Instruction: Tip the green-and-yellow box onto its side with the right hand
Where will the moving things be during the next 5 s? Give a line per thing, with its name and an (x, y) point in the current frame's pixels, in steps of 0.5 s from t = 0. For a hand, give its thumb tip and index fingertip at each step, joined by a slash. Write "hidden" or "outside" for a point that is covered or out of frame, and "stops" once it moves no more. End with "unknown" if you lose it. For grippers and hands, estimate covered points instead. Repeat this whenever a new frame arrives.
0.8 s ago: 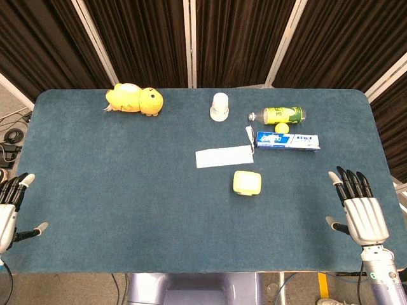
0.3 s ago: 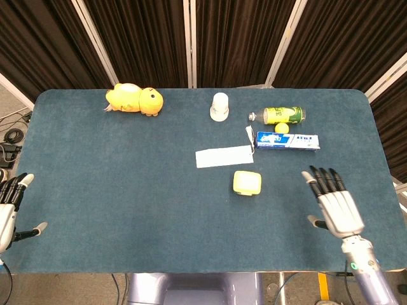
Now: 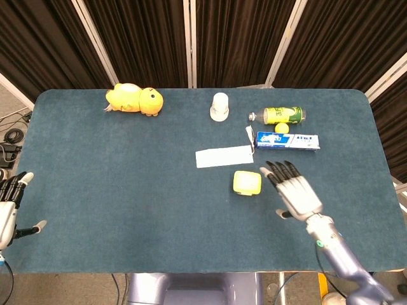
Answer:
green-and-yellow box: (247, 183) (247, 183) (247, 183) (247, 180) (239, 182) (236, 189) (242, 201) (248, 207) stops
left robot hand: (45, 222)/(32, 173) (46, 221)/(33, 173) (45, 220)/(32, 172) (45, 220)/(31, 172) (47, 221)/(34, 173) (49, 222)/(36, 174) stops
right robot hand: (277, 211)/(261, 168) (256, 205)/(238, 168) (245, 200)/(224, 168) (244, 196)/(230, 172) (233, 194)/(228, 170) (228, 199)/(229, 175) (238, 212)/(233, 187) (259, 221)/(245, 190) (270, 226)/(249, 191) (258, 225)/(228, 199) (249, 222)/(218, 203)

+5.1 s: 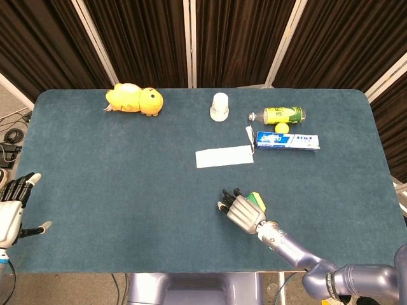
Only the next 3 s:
green-and-yellow box: (251, 205) (253, 201) (242, 198) (242, 205) (248, 215) (255, 217) (255, 217)
right robot hand: (249, 221)/(219, 203) (250, 217)/(232, 203) (237, 207)/(226, 195) (236, 213)/(230, 200) (245, 229)/(231, 198) (266, 234)/(251, 197) (305, 224)/(299, 179)

